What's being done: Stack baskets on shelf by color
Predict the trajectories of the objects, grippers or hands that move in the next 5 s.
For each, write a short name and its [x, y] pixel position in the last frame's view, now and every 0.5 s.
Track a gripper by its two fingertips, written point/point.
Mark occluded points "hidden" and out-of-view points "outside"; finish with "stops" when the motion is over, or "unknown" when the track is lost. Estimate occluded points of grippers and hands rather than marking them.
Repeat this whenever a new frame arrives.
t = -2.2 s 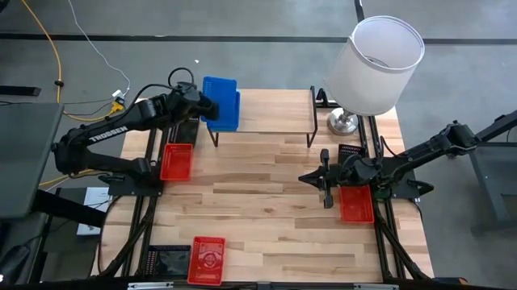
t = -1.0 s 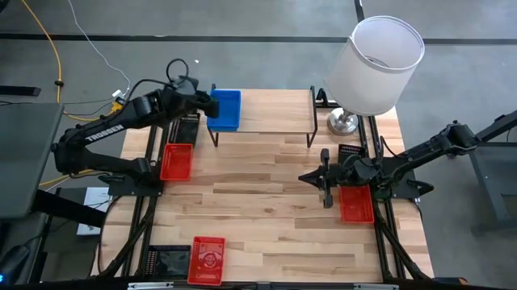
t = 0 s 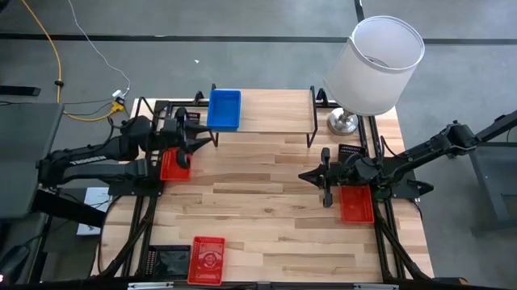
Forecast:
red plastic basket: [355, 202] [355, 202] [355, 202] [355, 202] [355, 202] [355, 202] [341, 204] [289, 174] [270, 147] [263, 123] [260, 120]
robot's left gripper: [211, 129]/[212, 138] [211, 134]/[211, 143] [212, 167]/[208, 177] [212, 171]/[211, 179] [212, 171]/[211, 180] [212, 171]/[211, 180] [212, 171]/[211, 180] [212, 171]/[211, 180] [212, 177]/[209, 186] [206, 178]/[203, 188] [207, 178]/[203, 188]
robot's right gripper: [298, 176]/[298, 176] [299, 177]/[299, 177] [299, 183]/[299, 176] [338, 206]/[345, 201] [337, 199]/[345, 196] [336, 200]/[343, 198] [332, 207]/[333, 207] [289, 196]/[288, 196] [280, 134]/[280, 134] [275, 132]/[275, 132] [269, 130]/[269, 130]

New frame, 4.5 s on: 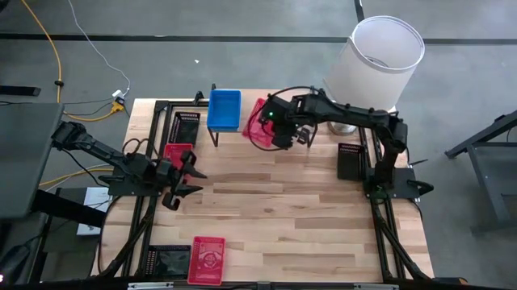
red plastic basket: [263, 123] [260, 120] [258, 116] [257, 114] stops
robot's right gripper: [275, 132]/[275, 132] [269, 130]/[269, 130] [268, 125]/[264, 120] [275, 112]/[270, 106] [293, 117]/[292, 116] [266, 145]/[266, 145] [265, 138]/[265, 138] [264, 131]/[264, 131] [266, 132]/[266, 132] [277, 107]/[277, 107] [270, 112]/[270, 112]

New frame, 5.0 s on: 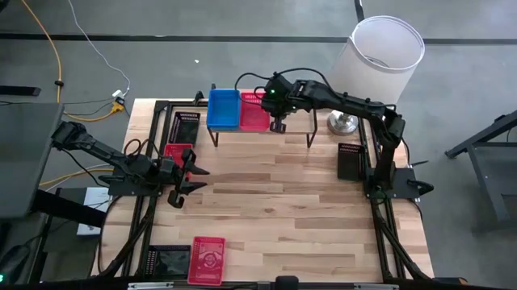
red plastic basket: [176, 162] [176, 162] [176, 162] [176, 162] [176, 162] [176, 162] [179, 162] [183, 163] [187, 164] [208, 135] [228, 106]
robot's left gripper: [209, 174]/[207, 184] [209, 174]/[207, 184] [210, 171]/[209, 180] [210, 168]/[209, 178] [212, 158]/[214, 166] [195, 155]/[201, 159] [189, 159]/[196, 161] [191, 161]/[197, 163] [197, 171]/[197, 171] [233, 166]/[233, 166] [254, 116]/[254, 116]
robot's right gripper: [270, 112]/[270, 112] [271, 113]/[271, 113] [284, 116]/[284, 116] [298, 142]/[298, 142] [295, 158]/[295, 158] [294, 159]/[294, 159] [294, 158]/[294, 158] [294, 158]/[294, 158] [294, 158]/[294, 158] [294, 157]/[294, 157] [295, 151]/[295, 151]

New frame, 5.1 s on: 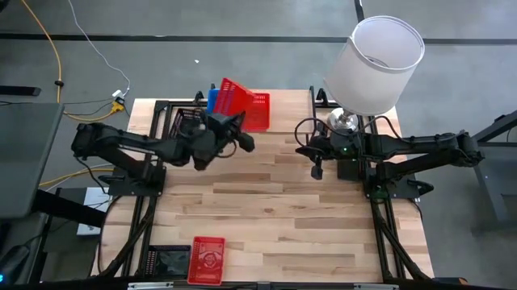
red plastic basket: [233, 101] [248, 101] [252, 101] [252, 101] [253, 114] stops
red plastic basket: [207, 260] [207, 260] [207, 260] [207, 260] [207, 260] [207, 260] [207, 260] [207, 260] [207, 260] [213, 242] [228, 197]
robot's left gripper: [245, 112]/[245, 112] [262, 110]/[262, 110] [267, 108]/[267, 108] [266, 106]/[267, 107] [264, 105]/[270, 108] [258, 114]/[264, 123] [221, 181]/[220, 191] [216, 226]/[212, 239] [214, 232]/[210, 246] [211, 230]/[208, 242] [218, 226]/[218, 227]
robot's right gripper: [295, 151]/[295, 151] [296, 148]/[296, 148] [297, 145]/[297, 145] [297, 145]/[297, 145] [297, 144]/[297, 144] [297, 150]/[297, 150] [296, 156]/[296, 156] [295, 160]/[295, 158] [297, 163]/[298, 154] stops

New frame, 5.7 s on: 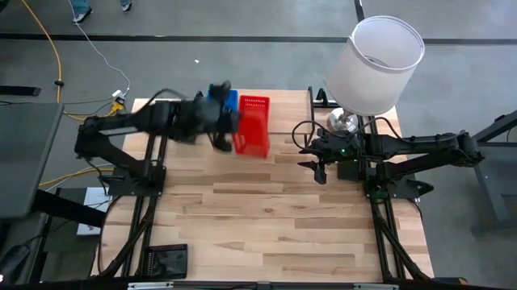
red plastic basket: [250, 134] [251, 113] [252, 112] [253, 115] [253, 114] [253, 114] [253, 114] [253, 114] [253, 114] [253, 114] [253, 109]
robot's left gripper: [243, 114]/[243, 114] [253, 90]/[253, 90] [251, 91]/[251, 91] [253, 94]/[253, 94] [252, 92]/[252, 92] [252, 92]/[252, 93] [253, 87]/[252, 95] [252, 99]/[253, 103] [254, 137]/[254, 137] [242, 165]/[242, 165] [239, 176]/[239, 176]
robot's right gripper: [298, 163]/[299, 154] [298, 163]/[299, 154] [298, 163]/[299, 154] [298, 163]/[299, 154] [298, 163]/[299, 154] [298, 162]/[299, 153] [298, 162]/[299, 152] [293, 160]/[294, 150] [270, 156]/[270, 155] [258, 141]/[258, 141] [255, 128]/[255, 128]

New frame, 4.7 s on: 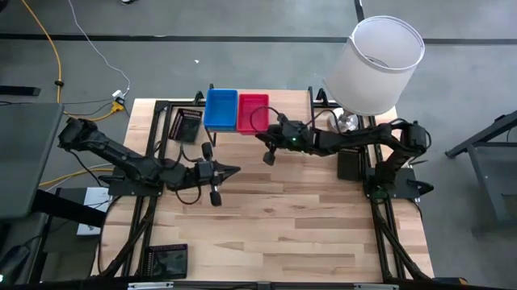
black plastic basket: [351, 162] [351, 162] [351, 162] [351, 162] [351, 162] [344, 163] [326, 167] [308, 170] [301, 131] [296, 104] [292, 104]
robot's left gripper: [241, 168]/[241, 168] [237, 177]/[237, 177] [241, 189]/[241, 189] [244, 194]/[244, 194] [244, 194]/[244, 194] [244, 195]/[244, 195] [242, 198]/[242, 198] [237, 200]/[237, 200] stops
robot's right gripper: [255, 136]/[255, 136] [256, 132]/[256, 132] [306, 174]/[306, 174] [334, 172]/[337, 170] [329, 165]/[341, 162] [334, 160]/[342, 159] [336, 164]/[336, 164] [305, 186]/[305, 186] [291, 129]/[291, 129] [286, 108]/[286, 108] [285, 105]/[287, 105]

